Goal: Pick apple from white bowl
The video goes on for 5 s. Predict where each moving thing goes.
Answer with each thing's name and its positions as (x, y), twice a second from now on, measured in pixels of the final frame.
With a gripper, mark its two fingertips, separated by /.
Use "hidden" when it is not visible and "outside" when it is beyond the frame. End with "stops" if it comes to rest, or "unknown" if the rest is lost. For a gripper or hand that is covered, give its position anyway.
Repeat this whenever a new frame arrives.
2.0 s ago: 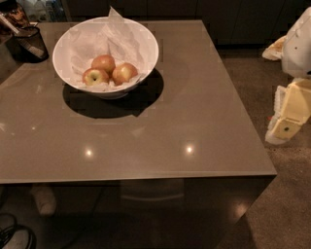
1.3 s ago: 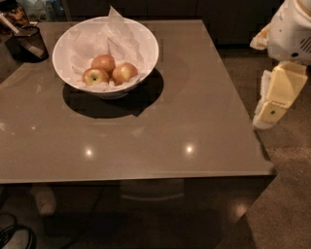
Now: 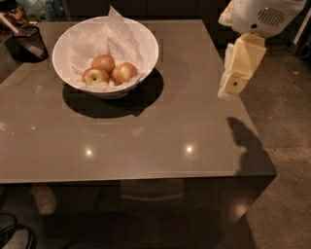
robot gripper: (225, 97)/(221, 21) (195, 79)/(192, 8) (181, 71)/(180, 5) (164, 62)/(164, 4) (153, 56)/(153, 8) (145, 58)/(145, 10) (133, 62)/(133, 16) (127, 66)/(125, 20) (122, 67)/(119, 25) (120, 66)/(119, 29) (119, 69)/(120, 33)

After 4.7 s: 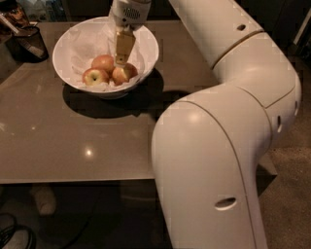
robot gripper: (120, 66)/(119, 30) (119, 71)/(121, 34) (120, 74)/(122, 37) (120, 76)/(122, 40) (120, 78)/(123, 43) (120, 80)/(124, 46) (119, 82)/(123, 49) (119, 84)/(123, 53) (121, 85)/(125, 56) (121, 86)/(127, 61) (121, 86)/(126, 65)

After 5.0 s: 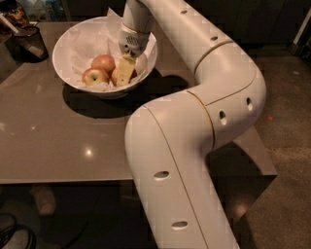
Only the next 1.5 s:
red-yellow apple: (123, 76) (122, 73) (122, 66) (122, 59)
robot gripper: (121, 86)/(126, 65) (120, 84)/(125, 63) (119, 77)/(125, 56) (120, 71)/(124, 49)

